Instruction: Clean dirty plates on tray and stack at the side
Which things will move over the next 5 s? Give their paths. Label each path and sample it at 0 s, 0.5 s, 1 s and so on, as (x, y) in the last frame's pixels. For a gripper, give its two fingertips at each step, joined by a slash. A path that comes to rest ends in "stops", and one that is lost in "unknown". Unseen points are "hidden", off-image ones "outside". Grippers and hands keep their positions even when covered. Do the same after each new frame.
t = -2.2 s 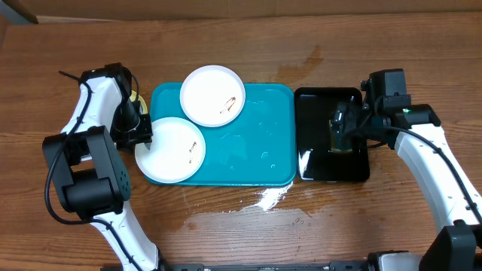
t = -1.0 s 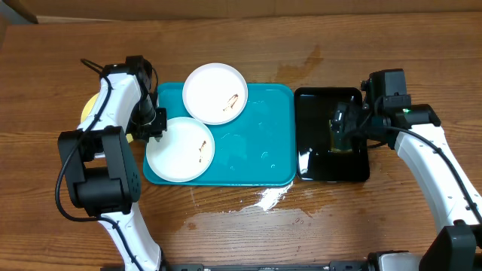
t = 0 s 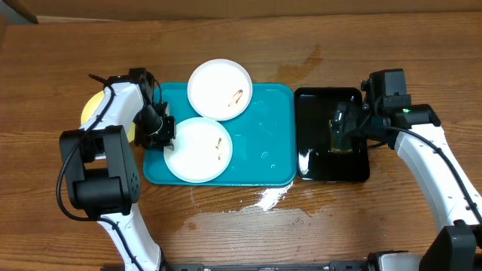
white plate: (198, 150) (228, 150) (236, 151) stops
green and yellow sponge: (341, 136) (341, 136) (341, 136) (338, 136) (334, 135) (331, 132) (330, 125) (331, 124) (331, 128) stops
robot's left gripper: (168, 150)/(174, 149) (198, 150)/(204, 149) (203, 150)/(211, 150) (202, 151)/(211, 151) (202, 151)/(211, 151) (202, 151)/(211, 151) (202, 151)/(211, 151) (202, 151)/(211, 151) (202, 151)/(211, 151) (201, 151)/(210, 151) (198, 151)/(212, 152)
robot's right gripper: (334, 120)/(369, 128) (334, 120)/(369, 128) (329, 126)/(361, 133) (328, 126)/(358, 130) (331, 129)/(348, 131) (334, 121)/(336, 121) (324, 127)/(349, 130) (334, 136)/(334, 136) (321, 124)/(351, 128) (327, 132)/(343, 134) (318, 114)/(346, 118)

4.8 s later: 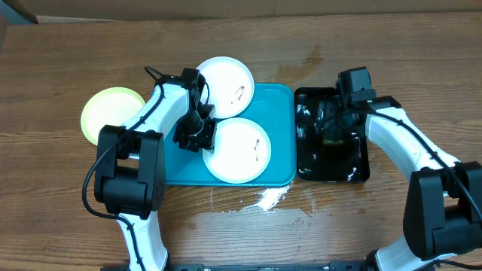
green and yellow sponge: (333, 129) (331, 130) (330, 130) (328, 129) (334, 122) (335, 124) (330, 133) (287, 136) (264, 153) (261, 150) (261, 150)
robot's left gripper: (198, 151)/(212, 151) (199, 149)/(212, 150) (201, 151)/(210, 151) (202, 151)/(209, 151) (206, 151)/(206, 151) (207, 149)/(207, 149) (208, 146)/(208, 146) stops
robot's right gripper: (320, 117)/(349, 121) (327, 121)/(332, 122) (316, 125)/(340, 128) (329, 132)/(330, 132) (336, 118)/(336, 118) (334, 119)/(334, 119) (330, 133)/(331, 133) (284, 135)/(285, 135) (261, 151)/(261, 150) (257, 148)/(257, 148) (255, 154)/(269, 149)

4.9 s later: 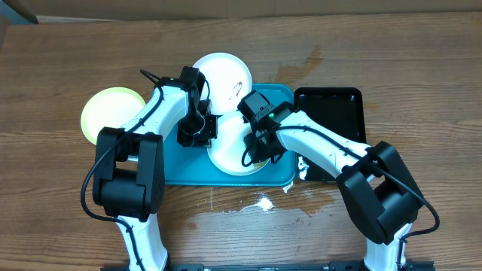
green and yellow sponge: (261, 150) (261, 151) (258, 150) (255, 141) (252, 133) (250, 131) (250, 127) (245, 122) (238, 117) (231, 113) (233, 108)
robot's right gripper: (254, 155)/(269, 149) (260, 158)/(268, 155) (260, 157)/(261, 157) (263, 152)/(264, 152) (266, 140)/(266, 140) (264, 135)/(264, 135) (264, 132)/(264, 131) (257, 126)/(257, 126) (251, 122)/(251, 122) (247, 118)/(248, 118) (243, 117)/(243, 117)

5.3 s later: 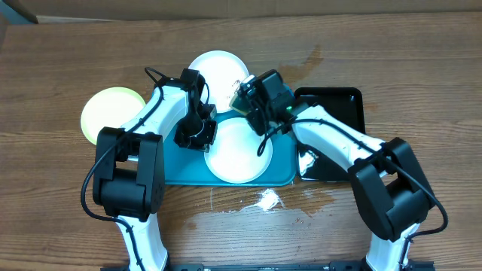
white plate: (238, 151) (238, 151) (238, 151) (240, 154) (242, 158) (244, 158) (242, 148) stops
white plate: (218, 82) (218, 82) (218, 82) (219, 88) (219, 94) (219, 99) stops
green and yellow sponge: (242, 104) (265, 102) (323, 120) (323, 124) (322, 129) (322, 132) (324, 134) (323, 135) (326, 139) (327, 135) (328, 131)
robot's left gripper: (207, 151)/(207, 151) (207, 151)/(207, 151) (207, 151)/(207, 151) (195, 157)/(212, 159) (210, 160)/(211, 160) (211, 151)/(211, 151) (210, 141)/(210, 141) stops
robot's right gripper: (255, 114)/(255, 114) (279, 109)/(279, 109) (325, 128)/(332, 128) (320, 130)/(339, 131) (319, 138)/(342, 140) (320, 143)/(345, 145) (313, 134)/(338, 136) (324, 144)/(327, 144) (312, 129)/(335, 130) (314, 142)/(339, 144) (326, 145)/(329, 145)

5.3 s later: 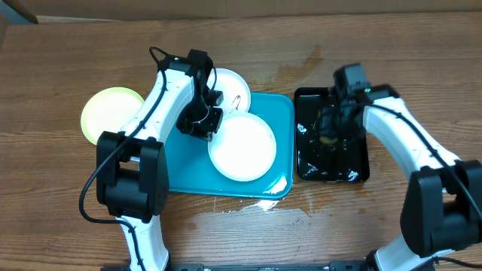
white plate: (242, 147) (246, 145) (247, 144) (246, 148) (252, 147) (250, 145) stops
green and yellow sponge: (328, 128) (332, 119) (296, 118) (266, 110) (261, 102) (263, 98) (265, 99) (267, 102) (268, 104) (270, 105) (268, 97)
robot's right gripper: (330, 130)/(331, 130) (333, 122)/(334, 123) (298, 122)/(298, 122) (266, 121)/(267, 121) (267, 114)/(268, 114) (270, 107)/(271, 107) (273, 108)/(273, 108) (276, 112)/(277, 112) (277, 114)/(278, 114) (278, 117)/(279, 117) (277, 107)/(278, 107)

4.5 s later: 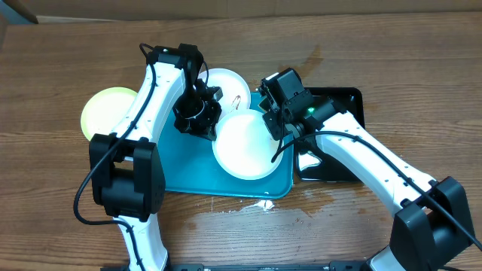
white plate: (248, 145) (248, 143) (249, 134) (250, 131) (248, 139) (251, 137) (253, 134) (261, 132) (276, 130) (270, 125) (250, 127)
green and yellow sponge: (270, 105) (268, 97) (310, 106) (341, 114) (314, 118) (330, 116) (347, 115) (355, 121) (351, 138) (349, 145) (349, 145)
robot's left gripper: (214, 139)/(214, 139) (214, 138)/(214, 138) (216, 128)/(216, 128) (216, 127)/(216, 127) (212, 141)/(212, 141) (216, 146)/(216, 146) (215, 146)/(215, 145) (226, 128)/(226, 128) (245, 126)/(245, 126) (236, 122)/(236, 122) (217, 123)/(217, 123)
robot's right gripper: (278, 117)/(279, 117) (277, 107)/(278, 107) (316, 113)/(316, 113) (343, 118)/(346, 119) (310, 125)/(313, 125) (325, 122)/(328, 122) (349, 118)/(354, 120) (359, 118)/(365, 120) (357, 117)/(367, 120) (334, 111)/(356, 119) (334, 112)/(357, 121)

